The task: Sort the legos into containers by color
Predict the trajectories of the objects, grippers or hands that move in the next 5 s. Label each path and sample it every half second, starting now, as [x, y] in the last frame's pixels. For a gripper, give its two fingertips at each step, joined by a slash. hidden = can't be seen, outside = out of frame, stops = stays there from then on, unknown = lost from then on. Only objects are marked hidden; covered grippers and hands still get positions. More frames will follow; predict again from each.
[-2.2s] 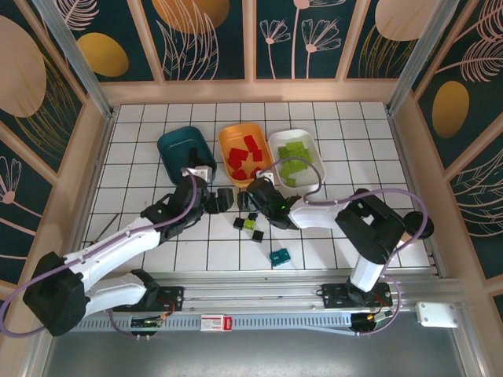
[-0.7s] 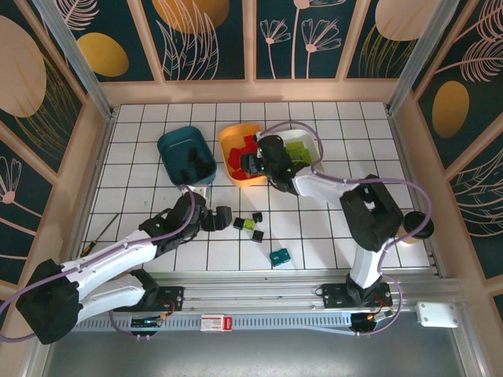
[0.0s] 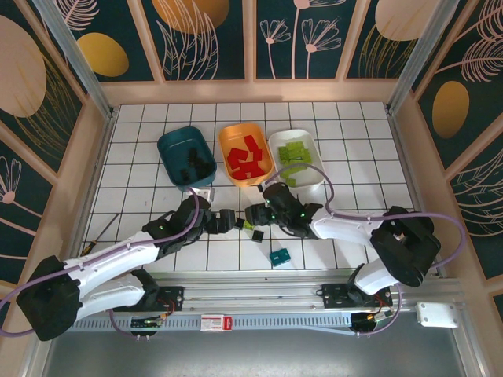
robot's left gripper: [208, 213]/[231, 214] [204, 215]/[227, 215] [203, 215]/[226, 214] [189, 211]/[213, 207] [176, 214]/[201, 207] [193, 219]/[215, 217] [217, 228]/[237, 232] [227, 224]/[244, 229] [234, 221]/[242, 224] [210, 194]/[217, 194] [175, 164]/[181, 161]
robot's right gripper: [249, 211]/[265, 207] [251, 216]/[265, 213] [254, 215]/[262, 214] [236, 193]/[243, 191] [199, 161]/[204, 160] [212, 166]/[225, 164] [252, 192]/[266, 190] [260, 182]/[274, 182] [264, 183]/[279, 182] [266, 183]/[280, 183] [263, 190]/[278, 189]

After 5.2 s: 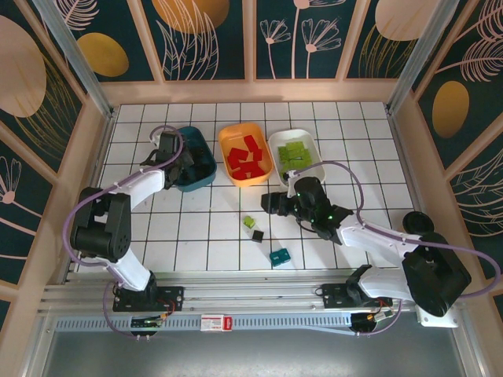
green lego brick: [249, 222] [249, 222] hidden [248, 209] hidden hidden hidden hidden hidden hidden hidden
black lego brick: [257, 236] [257, 236] [257, 236] [257, 236] [257, 236] hidden hidden hidden hidden hidden [185, 167]
robot's left gripper: [174, 159]/[183, 154] [167, 145]/[189, 133] [179, 181]/[200, 172] [185, 191]/[205, 184] [219, 220]/[242, 222] [241, 224]/[263, 231] [248, 232]/[263, 239] [231, 201]/[238, 202] [182, 164]/[189, 161] [166, 161]/[189, 148] [141, 179]/[165, 165]
robot's right gripper: [263, 197]/[277, 196] [246, 223]/[260, 216] [244, 226]/[252, 221] [246, 217]/[250, 215] [290, 170]/[295, 171] [292, 163]/[308, 166] [295, 166]/[311, 169] [295, 170]/[311, 173] [297, 172]/[313, 175] [301, 172]/[323, 177] [311, 175]/[335, 184]

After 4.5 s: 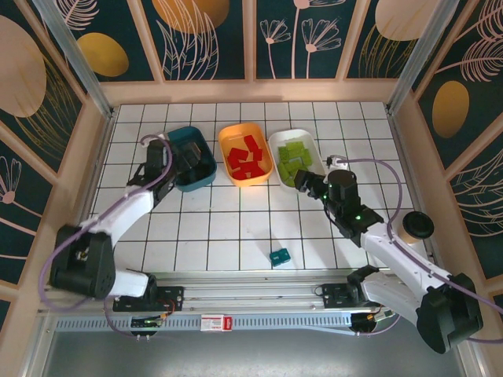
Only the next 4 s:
robot's left gripper: [169, 161]/[191, 149] [143, 176]/[166, 162] [123, 171]/[151, 159] [131, 180]/[159, 173] [127, 177]/[155, 169] stops
robot's right gripper: [301, 172]/[322, 177] [309, 174]/[334, 183] [320, 174]/[344, 184] [325, 173]/[349, 185] [332, 174]/[360, 184] [347, 176]/[375, 185] [343, 175]/[370, 181] [347, 167]/[374, 174] [347, 168]/[374, 174]

